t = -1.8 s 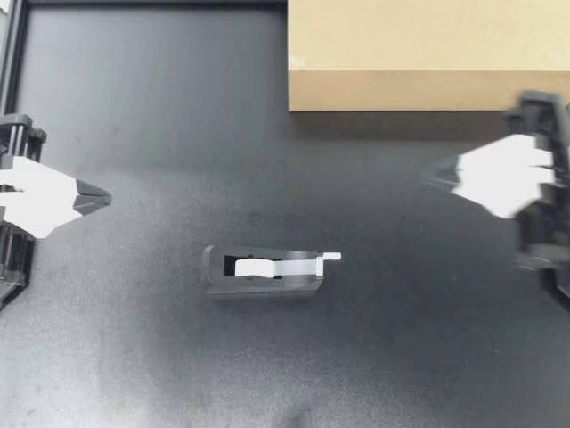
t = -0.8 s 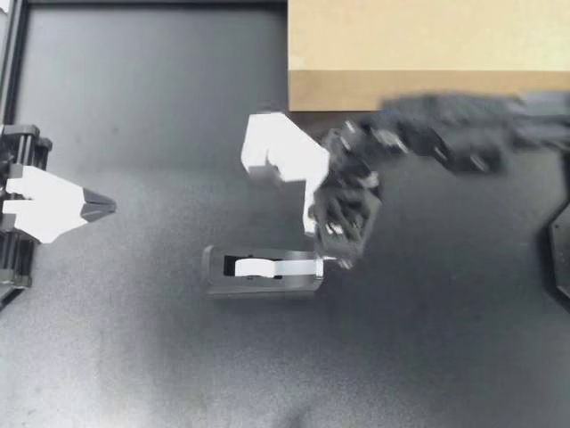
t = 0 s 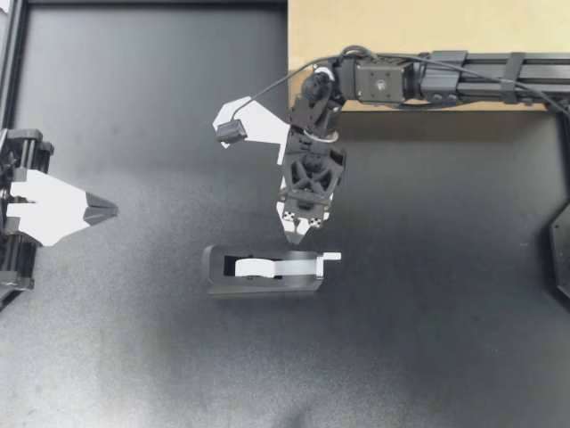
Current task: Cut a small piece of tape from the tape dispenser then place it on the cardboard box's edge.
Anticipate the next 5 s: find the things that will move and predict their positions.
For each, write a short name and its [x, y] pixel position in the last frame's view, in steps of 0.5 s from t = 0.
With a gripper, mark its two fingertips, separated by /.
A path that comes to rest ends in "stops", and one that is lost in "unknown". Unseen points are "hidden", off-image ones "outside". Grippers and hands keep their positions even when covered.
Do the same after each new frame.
small piece of white tape: [299, 267] [299, 267] [299, 267] [304, 267] [327, 267] [336, 259] [341, 251] [335, 235] [323, 215] [294, 211] [280, 210]
robot's left gripper: [101, 213]/[101, 213] [102, 213]/[102, 213] [102, 213]/[102, 213] [102, 213]/[102, 213] [102, 213]/[102, 213] [102, 213]/[102, 213] [111, 216]/[111, 216] [175, 201]/[172, 240] [242, 202]/[242, 240] [249, 197]/[250, 236] [254, 200]/[255, 232]
robot's right gripper: [292, 247]/[296, 231] [294, 273]/[298, 256] [297, 272]/[299, 262] [297, 265]/[297, 264] [322, 266]/[322, 265] [340, 263]/[340, 263] [342, 262]/[342, 262] [353, 210]/[353, 210] [328, 207]/[328, 207] [294, 207]/[294, 207] [281, 207]/[281, 207]

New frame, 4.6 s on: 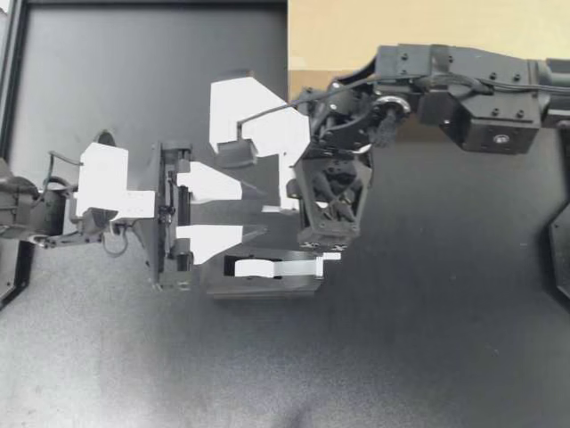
small piece of white tape: [287, 210] [278, 210] [278, 210] [273, 199] [277, 125] [284, 86] [291, 60] stops
robot's left gripper: [251, 197]/[251, 235] [254, 203]/[255, 224] [254, 210]/[254, 211] [254, 208]/[254, 209] [255, 130]/[256, 130] [275, 73]/[276, 73] [277, 64]/[277, 64] [277, 67]/[278, 67] [277, 67]/[277, 67] [269, 68]/[283, 66] [259, 99]/[275, 110]
robot's right gripper: [288, 206]/[288, 206] [281, 207]/[281, 207] [281, 208]/[280, 207] [278, 208]/[279, 172] [325, 126]/[333, 91] [332, 73]/[341, 53] [314, 59]/[315, 58] [303, 62]/[304, 62] [296, 56]/[296, 56] [295, 54]/[295, 53] [291, 33]/[291, 32]

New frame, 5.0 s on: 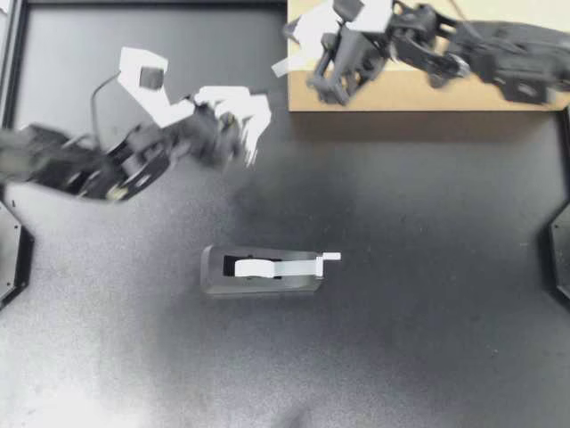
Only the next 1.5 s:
robot's left gripper: [259, 99]/[275, 110] [236, 162]/[245, 197] [237, 197]/[239, 237] [237, 196]/[238, 237]
robot's right gripper: [291, 33]/[291, 32] [317, 160]/[318, 159] [345, 213]/[345, 212] [347, 212]/[347, 211]

